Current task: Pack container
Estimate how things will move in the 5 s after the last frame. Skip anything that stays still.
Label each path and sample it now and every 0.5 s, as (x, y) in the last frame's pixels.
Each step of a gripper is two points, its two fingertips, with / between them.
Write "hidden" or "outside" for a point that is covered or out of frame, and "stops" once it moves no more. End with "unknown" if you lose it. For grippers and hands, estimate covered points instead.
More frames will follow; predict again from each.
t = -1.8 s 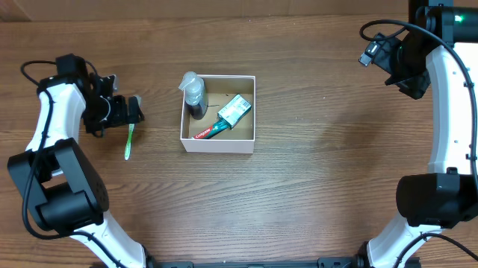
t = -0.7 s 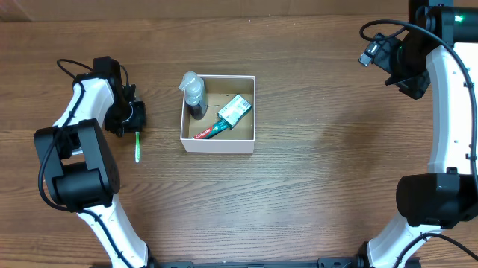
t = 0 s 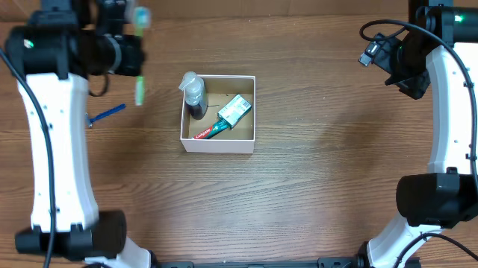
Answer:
green toothbrush: (140, 56) (221, 91) (227, 114) stops
blue razor: (105, 115) (105, 115) (105, 115) (105, 115) (105, 115) (105, 115) (105, 115) (105, 115) (118, 125) (123, 103) (170, 79)
robot's left gripper: (143, 58)/(144, 58) (220, 92)/(221, 93) (220, 108)/(231, 117) (138, 56)/(162, 63) (92, 97)/(114, 94) (102, 103)/(125, 105) (91, 105)/(116, 108) (104, 110)/(125, 115) (120, 120)/(123, 120) (136, 123)/(137, 122) (151, 51)/(153, 51)

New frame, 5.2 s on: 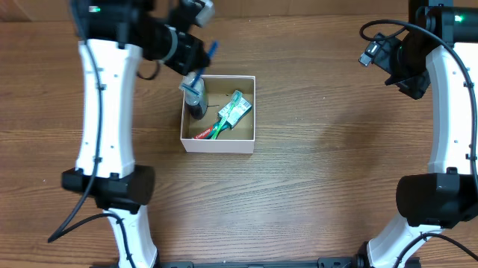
blue razor: (200, 69) (223, 112) (225, 124) (228, 135) (229, 136) (231, 137) stops
robot's left gripper: (205, 61)/(207, 62) (227, 89)/(234, 94) (219, 79)/(254, 97) (149, 162)/(202, 177) (162, 167)/(208, 184) (158, 131)/(198, 149) (152, 152)/(190, 167) (131, 157)/(171, 162) (127, 157)/(168, 161) stops
robot's right gripper: (364, 65)/(400, 88) (364, 65)/(400, 88) (364, 65)/(400, 88) (364, 65)/(400, 88) (364, 65)/(400, 88) (364, 66)/(400, 88) (364, 66)/(400, 88) (364, 66)/(400, 88) (364, 66)/(400, 88) (327, 67)/(370, 83) (354, 131)/(396, 146)

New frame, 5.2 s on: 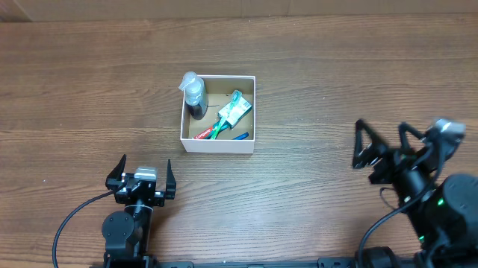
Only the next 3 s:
robot's right gripper: (354, 124)/(395, 124) (328, 147)/(366, 137) (327, 152)/(365, 141) (326, 156)/(362, 148) stops

